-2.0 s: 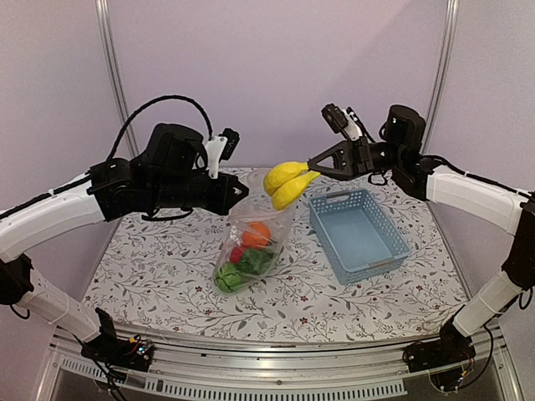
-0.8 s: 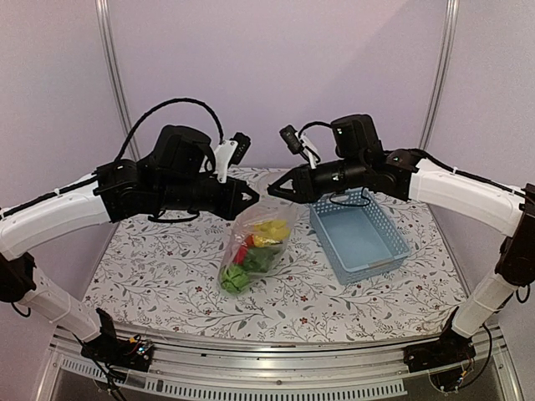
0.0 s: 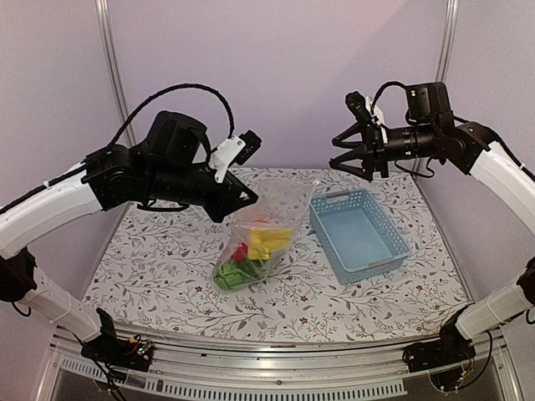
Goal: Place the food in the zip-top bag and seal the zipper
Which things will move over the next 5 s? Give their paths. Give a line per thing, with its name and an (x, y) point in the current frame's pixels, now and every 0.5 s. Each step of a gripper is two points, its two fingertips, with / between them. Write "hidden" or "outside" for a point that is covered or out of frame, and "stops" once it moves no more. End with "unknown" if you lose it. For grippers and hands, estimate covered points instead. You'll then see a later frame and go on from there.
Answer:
yellow banana bunch: (267, 242) (275, 257) (273, 267) (272, 267) (271, 266) (271, 264) (272, 263) (274, 258) (277, 256) stops
clear zip-top bag: (264, 231) (272, 240) (271, 249) (270, 249) (268, 248) (267, 248) (268, 248) (274, 245) stops
orange fruit: (260, 234) (279, 246) (284, 258) (285, 260) (284, 259) (284, 258) (285, 258) (295, 260) (299, 260) stops
light green round vegetable: (228, 276) (235, 282) (237, 288) (237, 289) (237, 289) (238, 289) (238, 288) (246, 284) (250, 284) stops
dark green pepper: (253, 265) (264, 282) (266, 291) (266, 292) (266, 292) (266, 291) (267, 291) (270, 289) (274, 287) stops
red fruit: (242, 252) hidden hidden hidden hidden hidden hidden hidden (287, 277) stops
dark green avocado: hidden (288, 277) (290, 287) (290, 289) (290, 288) (291, 287) (292, 287) (300, 287) (305, 284) stops
robot's left gripper: (256, 198)/(256, 199) (245, 214)/(245, 215) (242, 207)/(242, 207) (242, 203)/(242, 203) (247, 147)/(262, 164) (291, 224)/(301, 244) (290, 227)/(290, 227) (293, 218)/(293, 218) (294, 216)/(294, 216) (295, 215)/(295, 216) (299, 182)/(314, 204)
robot's right gripper: (330, 164)/(333, 144) (331, 222)/(325, 198) (335, 246)/(327, 222) (324, 235)/(321, 228) (318, 226)/(318, 226) (318, 226)/(318, 226) (320, 226)/(319, 223) (322, 221)/(318, 214) (324, 214)/(323, 208) stops

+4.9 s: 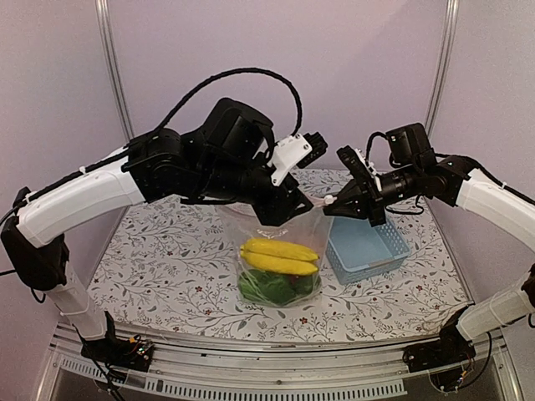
yellow banana bunch: (278, 256) (281, 258) (284, 260) (285, 260) (288, 259) (291, 256) (291, 254) (291, 253) (291, 253) (292, 253) (295, 252)
clear zip-top bag: (277, 246) (280, 249) (282, 250) (282, 250) (286, 249) (288, 249) (289, 247) stops
orange fruit: (301, 260) (306, 261) (308, 261) (309, 261) stops
light green round vegetable: (252, 284) (255, 286) (257, 287) (257, 287) (259, 287) (262, 288) (265, 288) stops
dark green pepper: (277, 287) (280, 289) (282, 291) (282, 291) (286, 289) (290, 286) (293, 286) stops
dark green avocado: (306, 283) (310, 286) (312, 287) (312, 287) (313, 285) (316, 280) (318, 279) stops
robot's left gripper: (296, 187)/(310, 207) (323, 179)/(335, 199) (335, 199)/(340, 211) (336, 204)/(337, 207) (322, 202)/(323, 205) (282, 203)/(284, 206) (257, 207)/(258, 210) (237, 208)/(238, 211) (229, 208)/(231, 211) (227, 210)/(228, 212) (218, 203)/(231, 220)
robot's right gripper: (325, 211)/(325, 211) (330, 217)/(330, 217) (331, 219)/(331, 219) (331, 219)/(331, 219) (335, 214)/(335, 214) (340, 206)/(340, 206) (341, 203)/(341, 203) stops

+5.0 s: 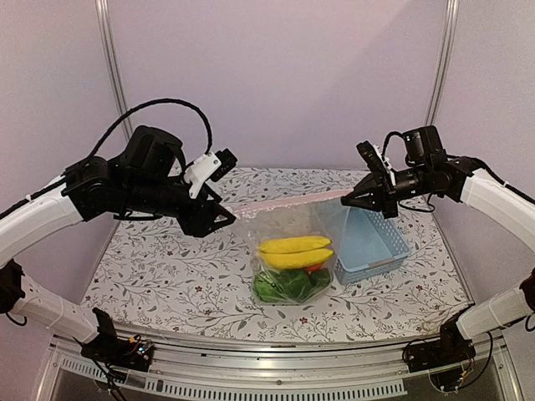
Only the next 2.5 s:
yellow banana bunch: (295, 251) (295, 253) (281, 222) (268, 213) (271, 267) (271, 267)
clear zip-top bag: (293, 246) (293, 246) (289, 217) (274, 207) (277, 252) (277, 252)
orange fruit: (313, 260) (313, 260) (309, 233) (290, 208) (291, 246) (288, 246)
light green round vegetable: (267, 287) (267, 287) (267, 263) (249, 208) (249, 217) (249, 217)
dark green pepper: (295, 284) (295, 285) (289, 255) (266, 217) (262, 236) (262, 236)
dark green avocado: (320, 277) (320, 278) (314, 253) (292, 211) (293, 226) (293, 226)
robot's left gripper: (220, 201)/(233, 219) (267, 210)/(273, 220) (267, 175)/(268, 175) (263, 223)/(265, 226) (243, 195)/(262, 222) (184, 142)/(220, 153)
robot's right gripper: (343, 200)/(343, 200) (343, 202)/(343, 202) (325, 166)/(325, 165) (316, 198)/(315, 193) (347, 216)/(343, 201) (399, 145)/(422, 134)

